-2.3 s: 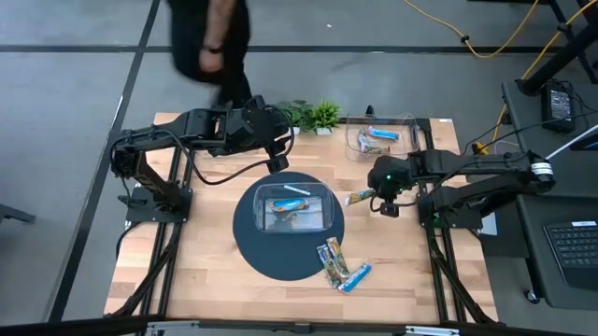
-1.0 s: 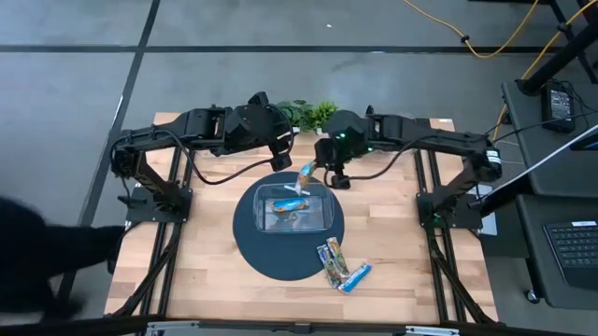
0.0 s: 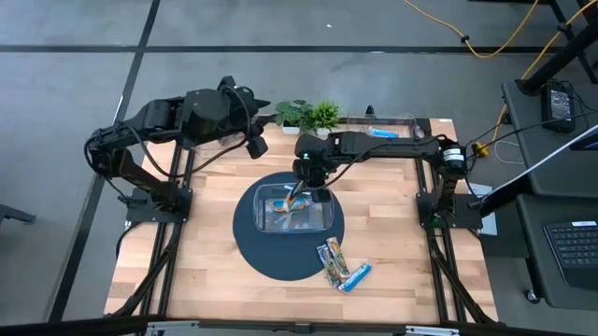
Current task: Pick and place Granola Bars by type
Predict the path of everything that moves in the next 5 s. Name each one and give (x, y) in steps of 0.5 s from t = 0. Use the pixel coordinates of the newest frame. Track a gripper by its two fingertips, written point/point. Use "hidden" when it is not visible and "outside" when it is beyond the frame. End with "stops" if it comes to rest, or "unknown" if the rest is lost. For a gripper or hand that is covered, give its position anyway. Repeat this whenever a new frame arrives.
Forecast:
orange and blue granola bar: (292, 198) (291, 204) (297, 212) (300, 216) stops
robot's right gripper: (303, 186)/(303, 185) (306, 190)/(306, 189) (310, 206)/(310, 204) (312, 207)/(313, 204) (306, 201)/(307, 193) (318, 173)/(319, 164) (346, 218)/(345, 208) (374, 252)/(370, 242) (372, 274)/(366, 259) (367, 278)/(360, 259) (363, 271)/(360, 260)

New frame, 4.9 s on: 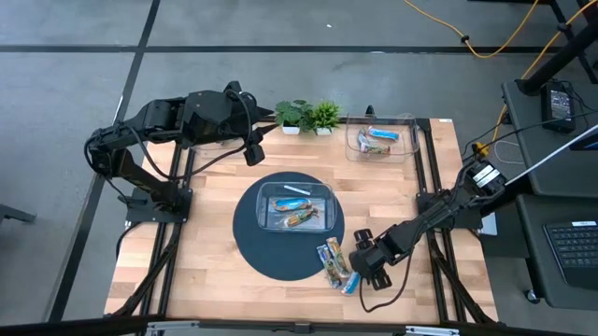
light blue granola bar: (355, 277) (355, 276) (359, 253) (354, 218) (356, 184) (371, 143) (377, 128) (377, 131) (377, 134) (377, 136) (377, 139)
robot's left gripper: (274, 113)/(278, 125) (274, 114)/(278, 125) (274, 114)/(278, 125) (274, 116)/(276, 128) (268, 95)/(271, 106) (263, 85)/(267, 96) (262, 85)/(267, 95) (262, 85)/(267, 95) (263, 86)/(268, 96) (270, 91)/(275, 100) (270, 91)/(275, 101)
robot's right gripper: (364, 273)/(360, 259) (362, 269)/(362, 267) (371, 248)/(371, 246) (367, 217)/(367, 216) (363, 190)/(364, 189) (383, 134)/(384, 132) (398, 121)/(399, 119) (398, 128)/(399, 127) (387, 136)/(388, 135) (384, 139)/(385, 138) (383, 140)/(387, 136)

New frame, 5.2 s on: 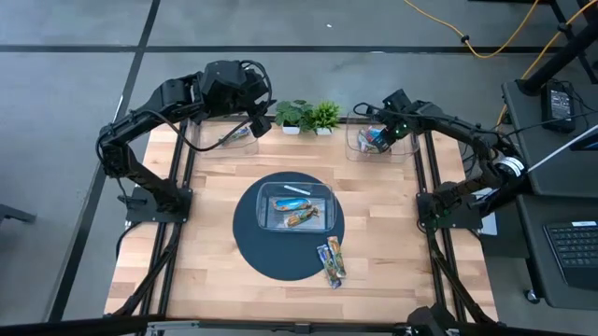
orange and blue granola bar: (336, 257) (336, 257) (336, 257) (336, 257) (336, 257) (336, 257) (336, 257) (342, 257) (366, 245) (367, 213) (361, 168)
robot's left gripper: (270, 91)/(275, 101) (270, 92)/(274, 102) (275, 100)/(278, 110) (278, 106)/(280, 117) (282, 113)/(281, 124) (280, 116)/(279, 127) stops
robot's right gripper: (384, 138)/(388, 134) (379, 150)/(382, 146) (371, 188)/(371, 184) (352, 230)/(351, 226) (343, 253)/(345, 250) (336, 263)/(344, 254) (336, 261)/(345, 254) (342, 259)/(343, 258) (369, 244)/(370, 243) (367, 220)/(368, 218) (362, 175)/(362, 173)

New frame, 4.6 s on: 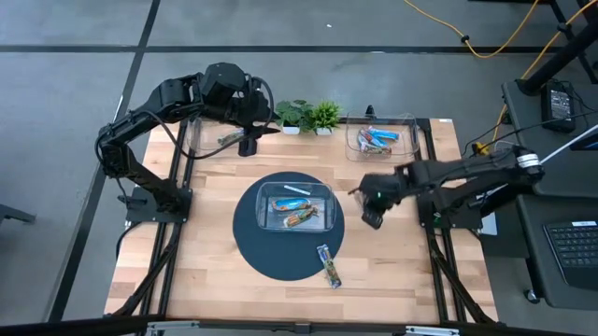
orange and blue granola bar: (366, 205) (358, 167) (340, 161) (312, 165) (305, 176) (298, 188) (292, 201) (286, 214) stops
robot's right gripper: (365, 212)/(366, 210) (361, 167)/(361, 166) (340, 165)/(340, 163) (311, 171)/(311, 170) (307, 175)/(306, 174) (302, 189)/(301, 188) (298, 204)/(297, 203) (301, 212)/(298, 207) (319, 204)/(317, 198) (341, 192)/(344, 184) (358, 216)/(363, 209)

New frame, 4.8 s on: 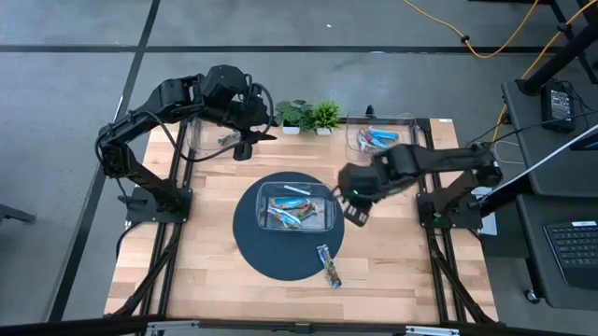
dark blue and green granola bar: (329, 266) (329, 266) (329, 266) (329, 266) (329, 266) (329, 266) (329, 266) (328, 264) (333, 264) (361, 228) (369, 190)
robot's right gripper: (353, 204)/(358, 196) (352, 233)/(357, 225) (344, 260)/(355, 244) (342, 274)/(355, 255) (322, 278)/(337, 265) (324, 274)/(340, 262) (331, 284)/(347, 271) (336, 281)/(347, 272) (341, 278)/(342, 278) (370, 251)/(370, 250) (381, 204)/(381, 203)

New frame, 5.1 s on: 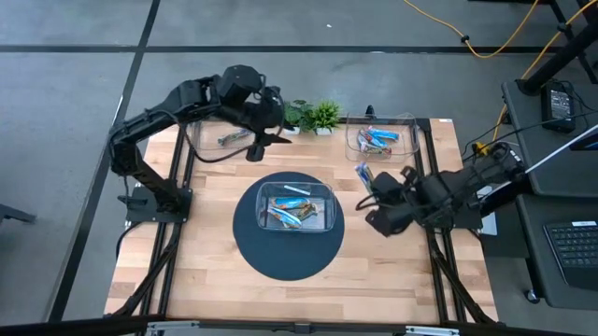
dark blue and green granola bar: (369, 180) (348, 160) (330, 140) (328, 128) (326, 123) (326, 120) (324, 121) (324, 121) (302, 123) (251, 127) (236, 131)
robot's left gripper: (293, 130)/(290, 141) (314, 135)/(311, 147) (319, 120)/(317, 138) (319, 111)/(318, 130) (322, 110)/(321, 128) (322, 115)/(321, 123) (321, 117)/(321, 121) (321, 118)/(321, 120) (311, 118)/(311, 120) (254, 111)/(255, 113) (222, 99)/(223, 101)
robot's right gripper: (378, 196)/(378, 196) (359, 167)/(359, 167) (339, 149)/(339, 148) (340, 133)/(340, 133) (335, 129)/(335, 129) (335, 126)/(336, 125) (334, 129)/(335, 125) (356, 112)/(364, 94) (394, 115)/(406, 100) (389, 135)/(398, 122) (353, 165)/(355, 149)

